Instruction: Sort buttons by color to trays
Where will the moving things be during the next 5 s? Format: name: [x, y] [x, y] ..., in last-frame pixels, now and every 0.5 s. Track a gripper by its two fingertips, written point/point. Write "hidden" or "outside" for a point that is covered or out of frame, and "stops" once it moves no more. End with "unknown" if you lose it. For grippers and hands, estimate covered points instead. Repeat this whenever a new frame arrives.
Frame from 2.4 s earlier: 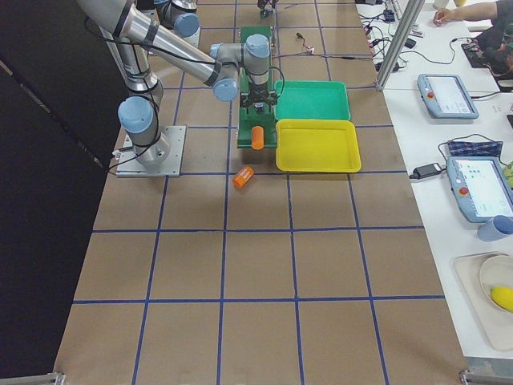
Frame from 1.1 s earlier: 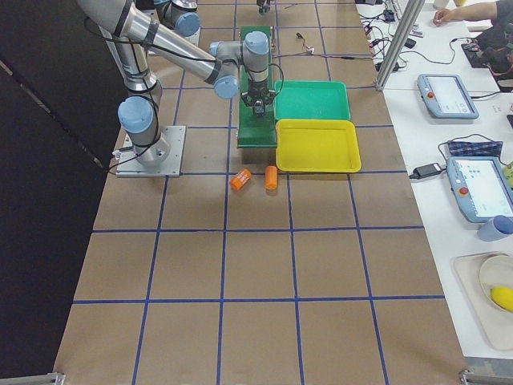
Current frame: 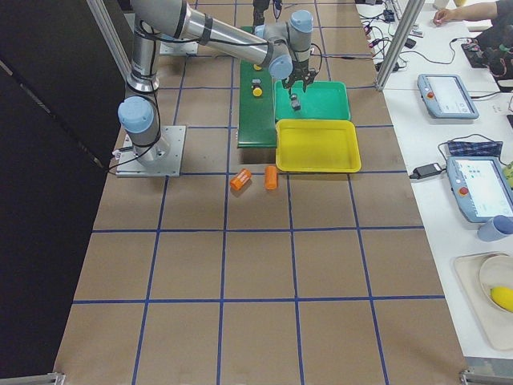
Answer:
yellow push button: [256, 87] [257, 90] [257, 92] hidden hidden hidden hidden [262, 105] [271, 105] [281, 109] [289, 124]
yellow push button: [257, 63] hidden hidden hidden hidden hidden hidden hidden hidden [258, 85] hidden
robot's left gripper: [254, 28]/[256, 35] [254, 31]/[256, 39] [264, 16]/[267, 25] outside/[267, 4] outside outside stops
robot's right gripper: [291, 94]/[301, 92] [284, 94]/[304, 92] [269, 106]/[289, 105] [255, 115]/[275, 115] [249, 116]/[269, 116] [246, 115]/[267, 115] [245, 108]/[265, 108] [245, 103]/[264, 103] [251, 105]/[261, 105] [276, 104]/[285, 103] [302, 123]/[311, 123]

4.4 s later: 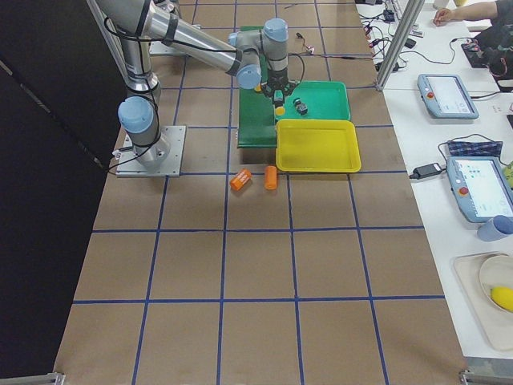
yellow push button: [279, 106] [287, 121] [296, 137] [304, 152] stops
yellow push button: [258, 85] hidden hidden hidden hidden hidden [259, 102] [259, 104] [260, 106] [276, 114] [293, 122]
robot's right gripper: [268, 102]/[277, 101] [300, 119]/[309, 118] [302, 139]/[312, 139] [291, 134]/[312, 134] [262, 123]/[283, 123] [248, 117]/[269, 117] [250, 108]/[270, 107] [249, 105]/[269, 104] [251, 106]/[265, 105] [260, 106]/[269, 105] [288, 121]/[298, 120]

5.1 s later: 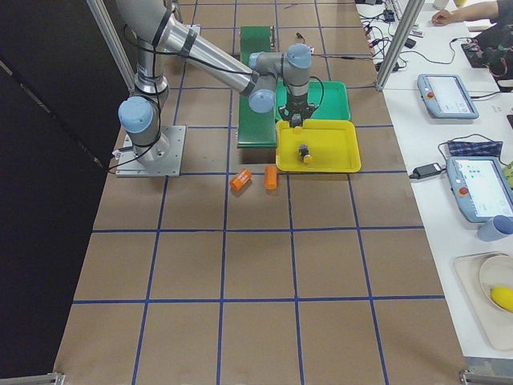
yellow push button: [297, 124] [292, 133] [287, 143] stops
green push button: hidden hidden hidden hidden hidden [257, 99] [257, 100] [260, 100] [276, 97] [293, 93] [291, 100]
robot's right gripper: [292, 128]/[301, 128] [291, 138]/[305, 137] [275, 120]/[296, 119] [254, 112]/[275, 111] [248, 108]/[268, 107] [248, 105]/[268, 104] [247, 102]/[266, 101] [249, 103]/[265, 102] [257, 103]/[265, 102] [285, 96]/[294, 95] [294, 94]/[304, 93]

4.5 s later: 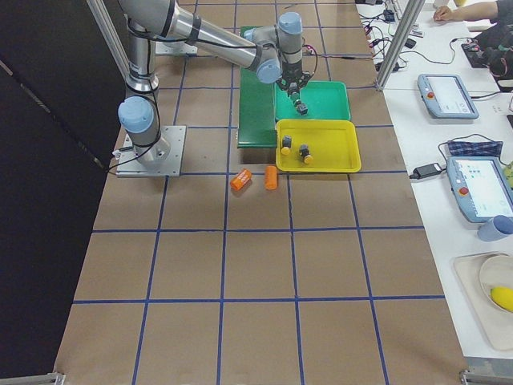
green push button: [294, 93] [290, 101] [286, 109] stops
robot's right gripper: [288, 95]/[297, 94] [294, 94]/[304, 93] [290, 90]/[310, 88] [285, 68]/[307, 67] [268, 49]/[292, 49] [269, 40]/[290, 48] [270, 31]/[278, 46] [269, 29]/[273, 44] [261, 38]/[263, 53] [267, 35]/[269, 50] [274, 34]/[276, 50]

